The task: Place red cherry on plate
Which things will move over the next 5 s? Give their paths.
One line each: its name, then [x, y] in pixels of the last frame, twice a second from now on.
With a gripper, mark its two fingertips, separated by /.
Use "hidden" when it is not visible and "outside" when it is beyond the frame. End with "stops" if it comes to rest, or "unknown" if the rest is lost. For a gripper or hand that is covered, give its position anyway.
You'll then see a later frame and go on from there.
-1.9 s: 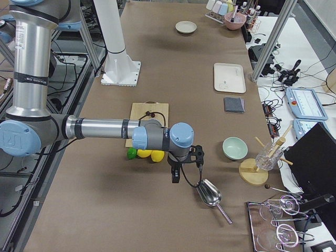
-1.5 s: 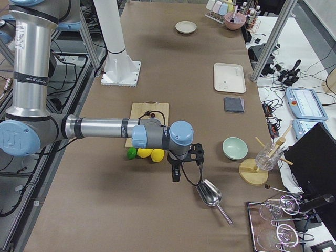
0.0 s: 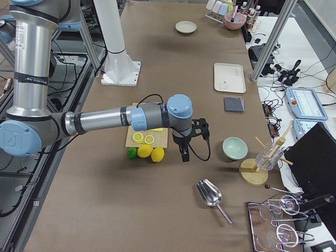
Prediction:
cream round plate: [186, 27] [186, 27] [186, 27] [186, 27] [185, 27] [183, 26] [184, 27] [186, 28] [188, 41] [188, 53] [185, 62]
robot's left gripper: outside outside/[194, 1] [196, 9]/[193, 12] [193, 18]/[190, 22] [188, 21]/[186, 23] [185, 23]/[184, 24] [186, 24]/[186, 24] [187, 24]/[187, 24] [188, 37]/[188, 37] [185, 54]/[185, 54] [181, 63]/[181, 63]
robot's right gripper: [182, 142]/[186, 159] [203, 124]/[206, 141] [198, 128]/[202, 146] [191, 138]/[195, 155] [189, 140]/[193, 157] [188, 141]/[192, 158] [187, 142]/[190, 159] stops

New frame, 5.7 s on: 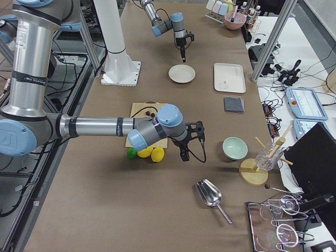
dark red cherry: [148, 113] hidden hidden hidden [148, 113] [148, 112] [148, 111] [148, 110] [155, 99] [165, 85] [174, 70]
dark red cherry: [153, 115] [153, 115] [153, 115] [153, 115] hidden hidden hidden [153, 112] [160, 101] [169, 87] [178, 72]
robot's left gripper: [183, 61]/[183, 63] [195, 31]/[194, 35] [199, 5]/[196, 10] outside/[193, 4] outside/[193, 3] outside/[193, 3] outside/[193, 4] outside/[193, 4] outside/[192, 5] stops
robot's right gripper: [186, 140]/[188, 157] [182, 124]/[183, 139] [172, 118]/[172, 131] [164, 115]/[163, 126] [158, 112]/[155, 122] [156, 112]/[153, 121] [155, 114]/[153, 120] [155, 113]/[154, 116] [161, 102]/[160, 105] [169, 82]/[168, 84] [179, 70]/[178, 72]

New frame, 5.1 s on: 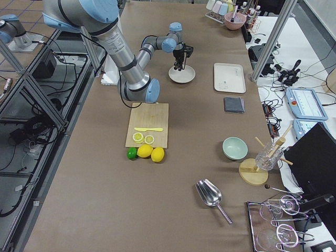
robot's left gripper: [193, 0]/[191, 5] [192, 1]/[190, 6] [190, 2]/[188, 7] [185, 3]/[184, 7] outside/[183, 2] outside stops
robot's right gripper: [181, 70]/[180, 72] [185, 71]/[183, 75] [184, 74]/[182, 83] [191, 86]/[191, 96] [195, 109]/[199, 121] [183, 152]/[186, 167] [176, 175]/[178, 194] [176, 176]/[178, 195] [174, 179]/[175, 198] [169, 181]/[170, 200] [168, 180]/[169, 200]

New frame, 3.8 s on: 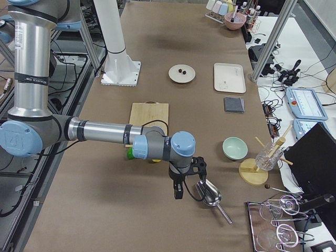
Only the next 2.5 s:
robot's right gripper: [175, 177]/[177, 196] [171, 180]/[172, 199] [168, 180]/[169, 200] stops

